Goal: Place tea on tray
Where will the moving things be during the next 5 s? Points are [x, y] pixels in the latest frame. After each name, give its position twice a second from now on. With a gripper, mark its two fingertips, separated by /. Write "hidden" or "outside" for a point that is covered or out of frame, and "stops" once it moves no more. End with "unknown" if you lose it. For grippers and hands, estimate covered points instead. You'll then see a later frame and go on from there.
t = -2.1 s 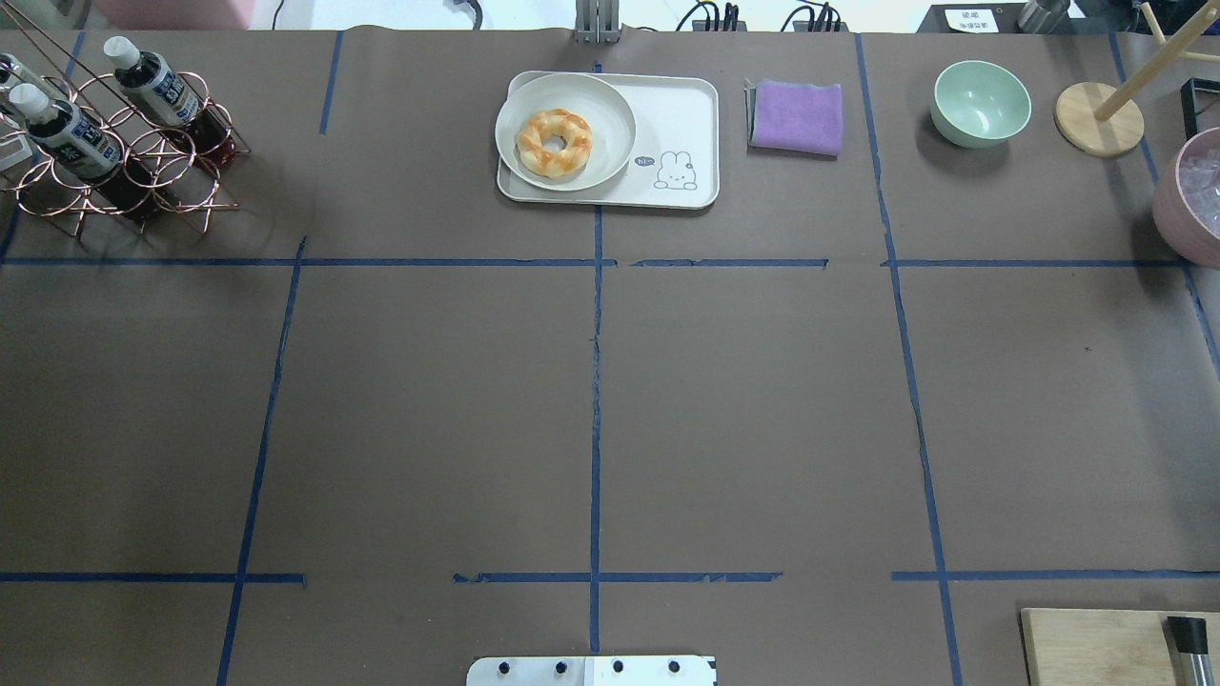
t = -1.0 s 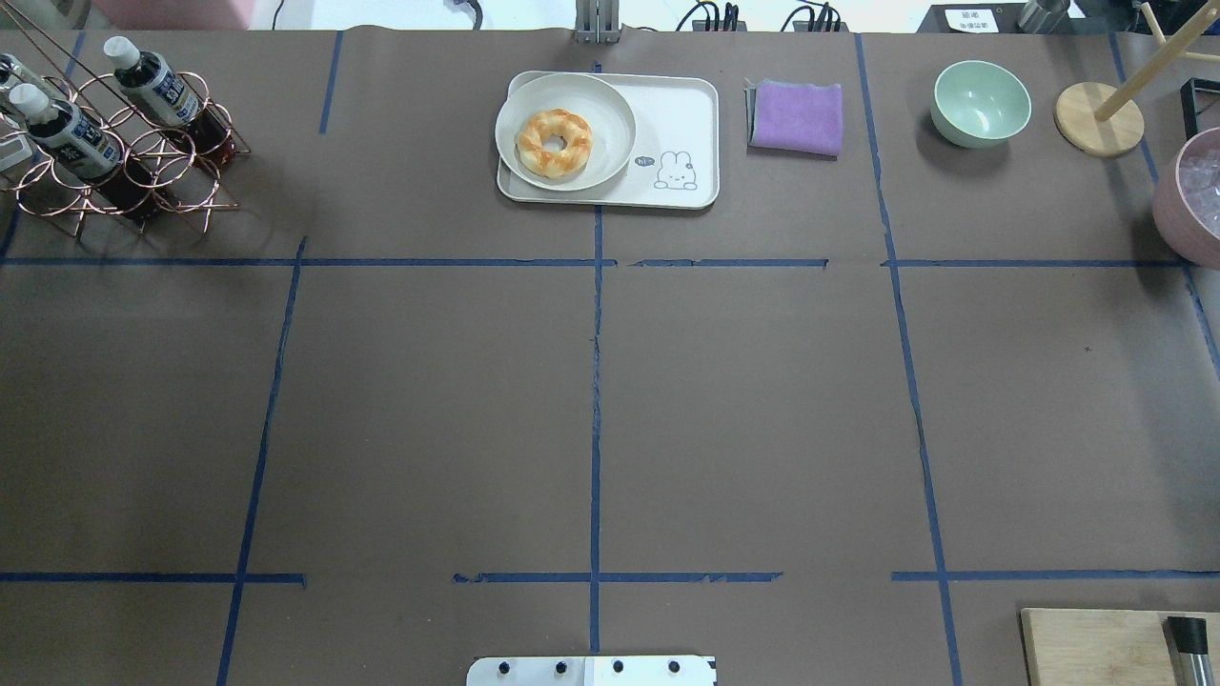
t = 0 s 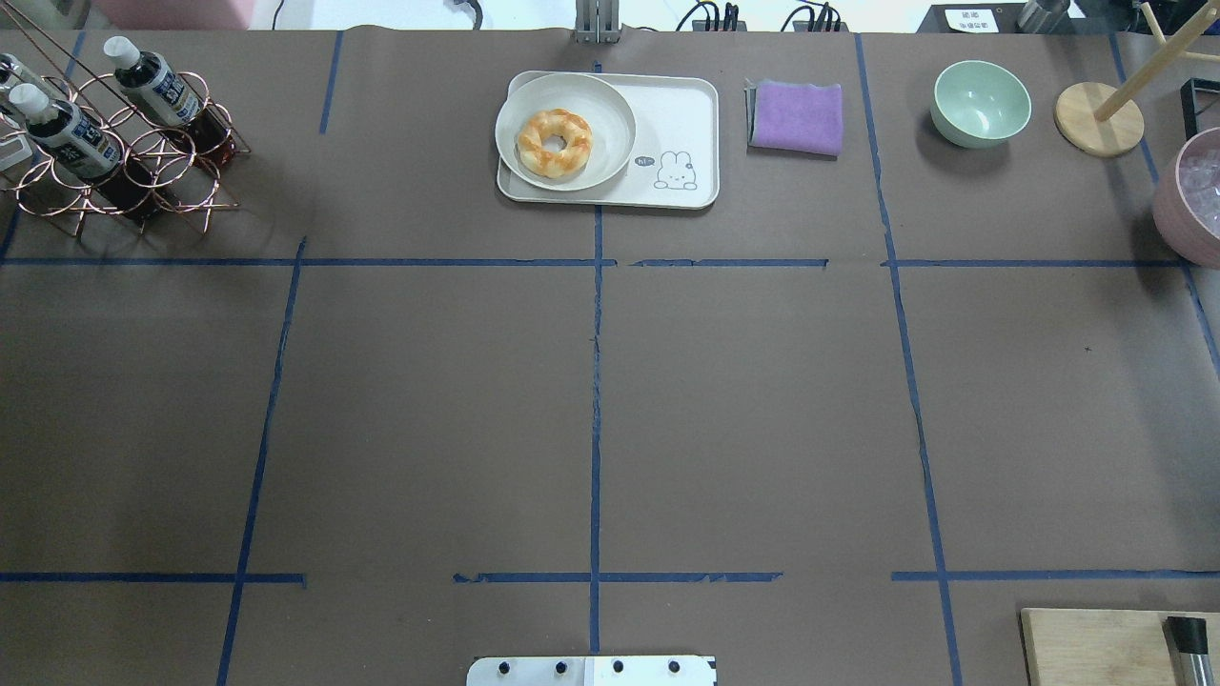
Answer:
robot's left gripper: outside outside outside outside outside outside/[39, 114] outside/[59, 105] [8, 93]/[71, 96] [12, 95]/[69, 98] [17, 98]/[64, 101] [28, 97]/[58, 99]

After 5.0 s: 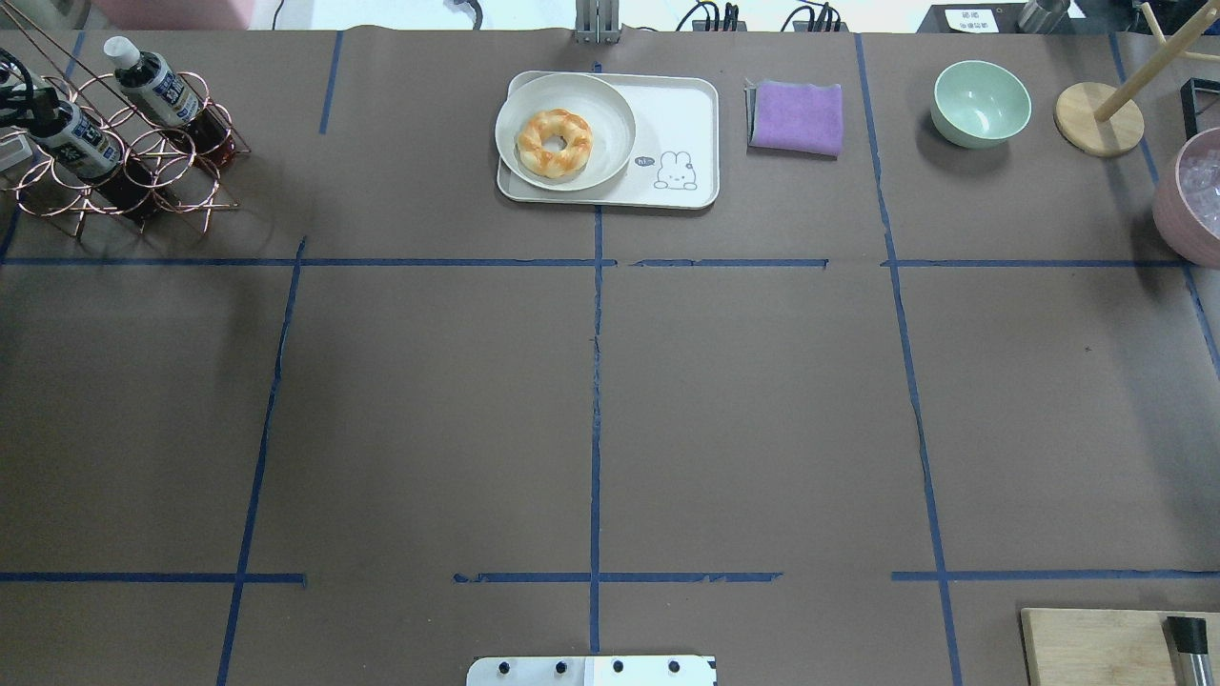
dark tea bottle with white cap: [90, 154] [98, 154] [99, 151] [90, 145] [67, 135] [44, 125] [24, 119] [10, 140] [17, 160] [86, 155] [246, 190]
robot's left gripper: [28, 97]/[58, 99] [39, 99]/[67, 100] [33, 92]/[61, 93] outside/[22, 75] outside/[8, 61] outside outside outside outside [53, 42]/[89, 47] [298, 130]/[330, 140]

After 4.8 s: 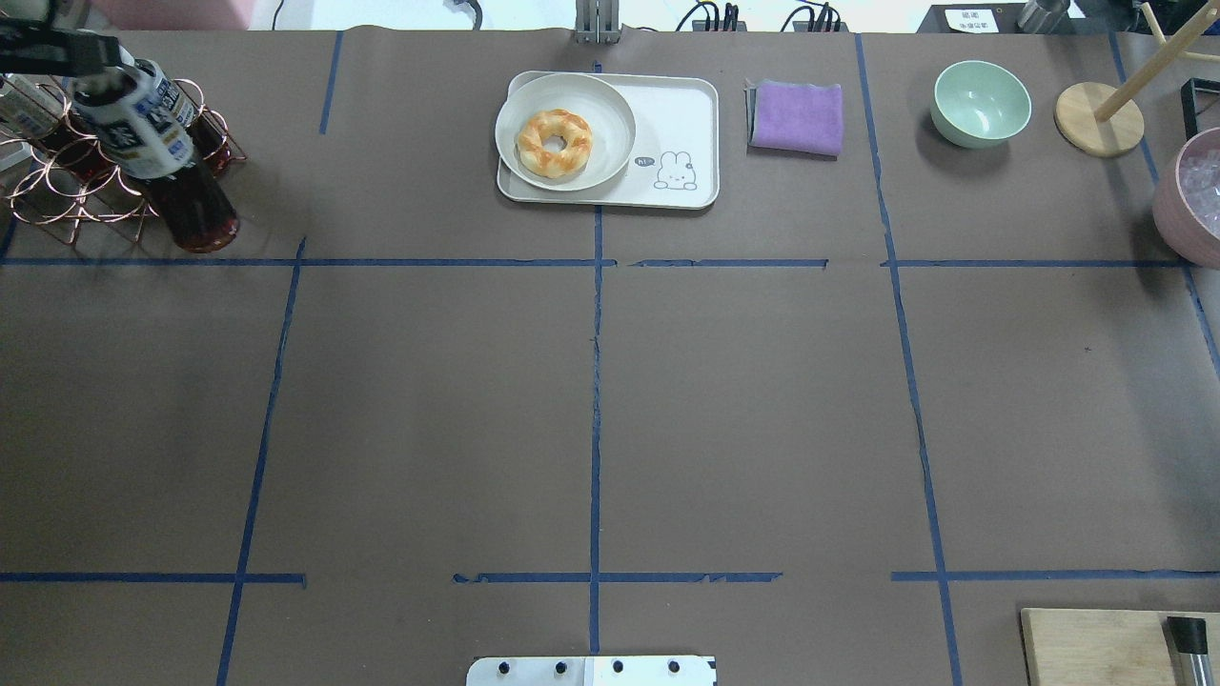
dark tea bottle with white cap: [156, 154] [411, 259] [528, 320] [565, 330] [579, 331] [587, 334] [596, 338] stops
robot's left gripper: [228, 101]/[261, 110] [410, 193]/[441, 204] [512, 247]/[542, 257] [551, 263]/[580, 273] [564, 265]/[592, 275] [566, 265]/[594, 275] [552, 262]/[611, 278] [544, 254]/[625, 275] [488, 218]/[570, 229] [332, 172]/[410, 180] [115, 201]/[203, 216]
robot's right gripper: outside outside outside outside outside outside outside outside outside outside [1196, 110]/outside

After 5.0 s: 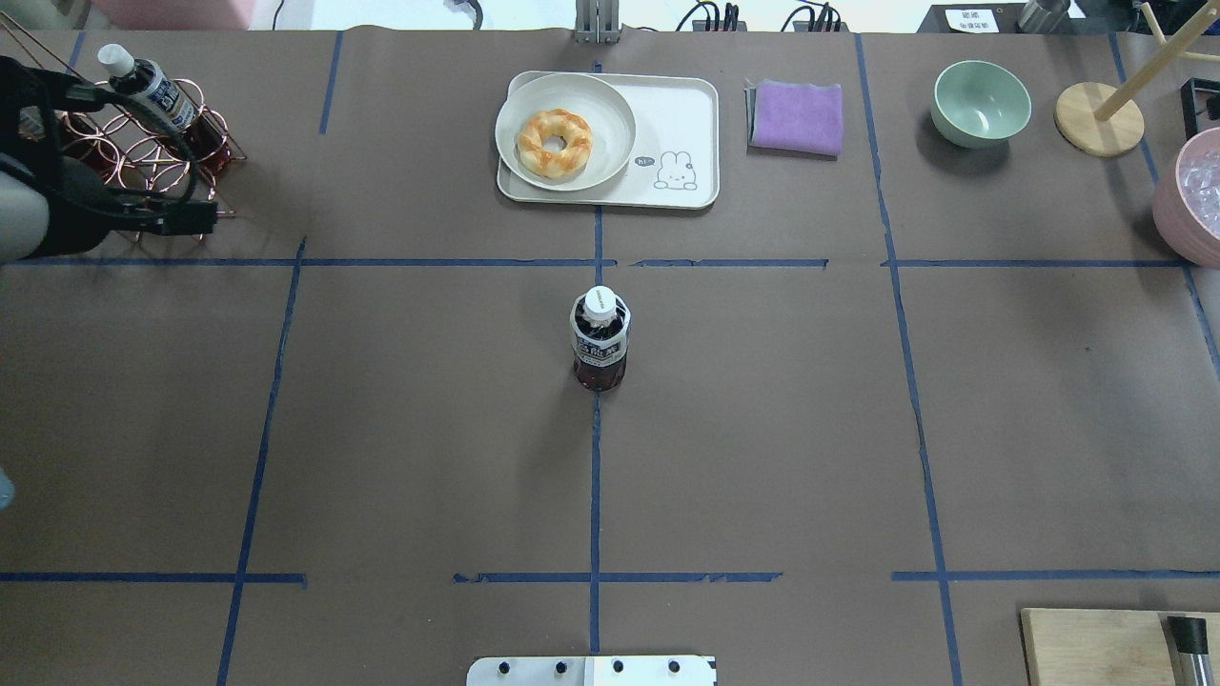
robot's left gripper: [124, 199]/[211, 214] outside/[27, 253] outside outside outside outside outside outside stops
robot's right gripper: [1204, 112]/outside [976, 107]/[1059, 114] [774, 171]/[865, 179] [631, 231]/[723, 240] [566, 276]/[655, 281] [553, 297]/[635, 300] [567, 304]/[623, 306] [573, 299]/[623, 299] [577, 299]/[626, 299] [577, 300]/[626, 301] [588, 303]/[626, 304]

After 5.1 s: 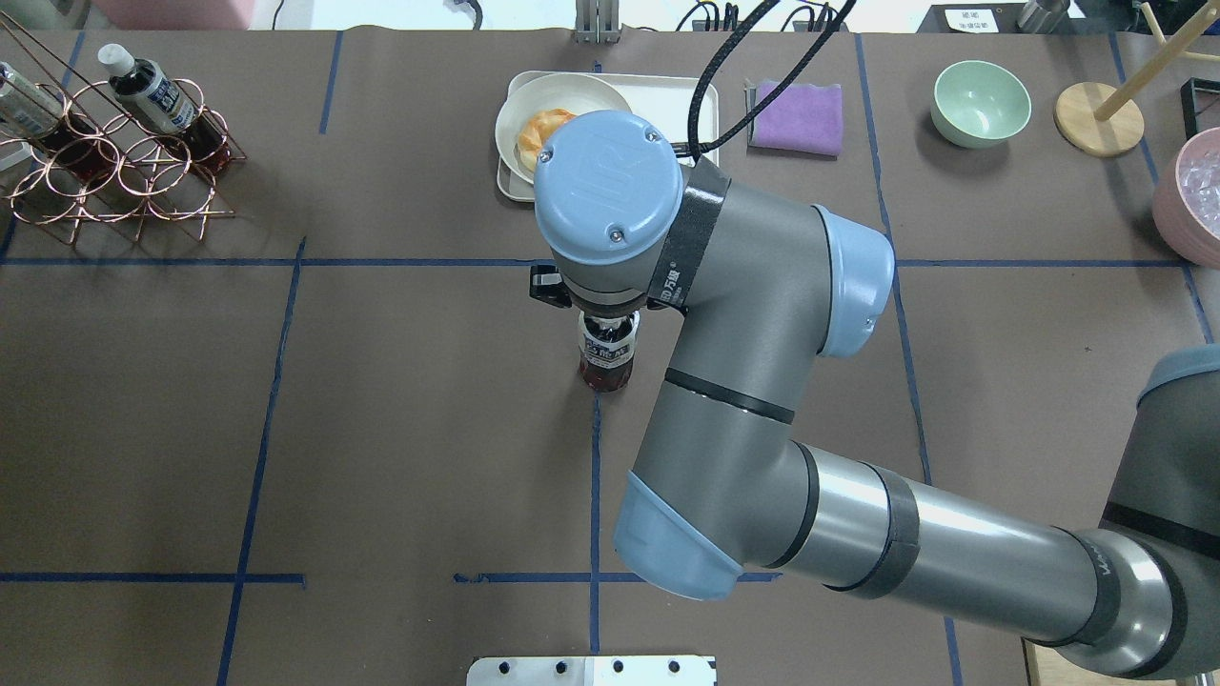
dark tea bottle with white cap: [608, 339] [628, 277] [655, 197] [682, 114] [695, 81] [692, 88] [685, 98] stops
robot's right gripper: [591, 304]/[626, 305] [613, 248]/[646, 250] [652, 117]/[684, 119] [687, 28]/[716, 30] [692, 32]/[720, 33] [688, 38]/[715, 39] [683, 52]/[710, 54] [678, 54]/[724, 54] [663, 36]/[739, 38] [760, 99]/[846, 100] [858, 162]/[947, 150]

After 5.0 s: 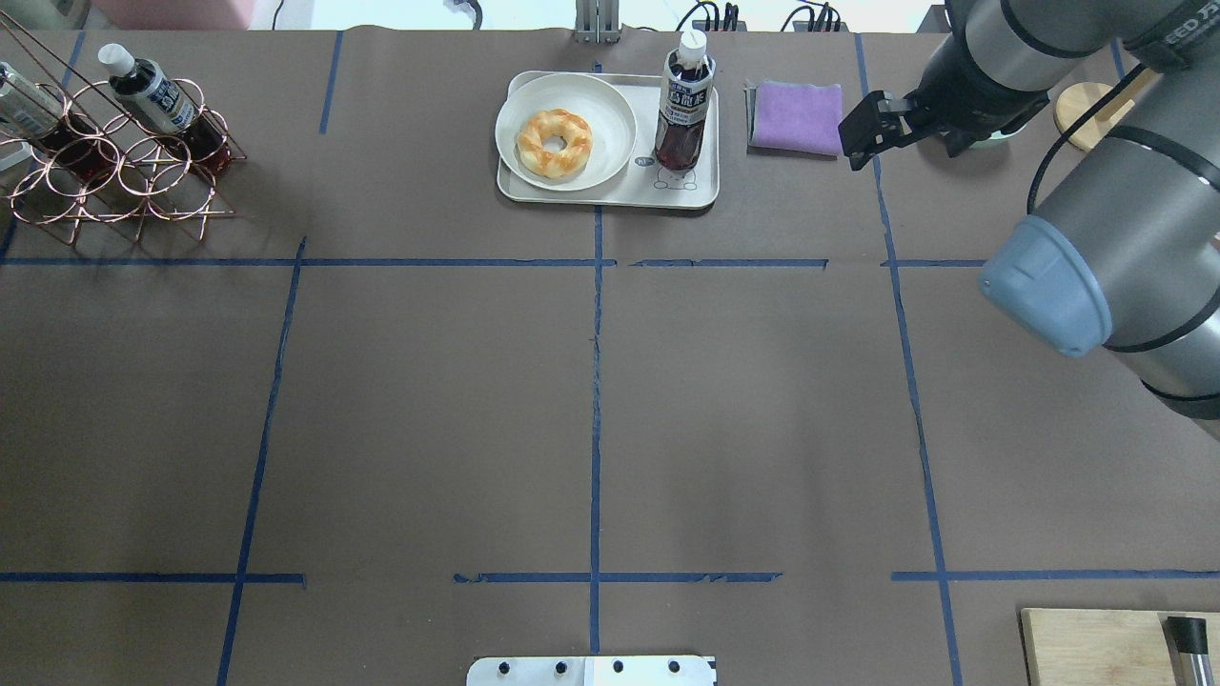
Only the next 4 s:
robot's right gripper: [855, 161]/[943, 149] [993, 179]/[1075, 160] outside outside outside outside outside stops

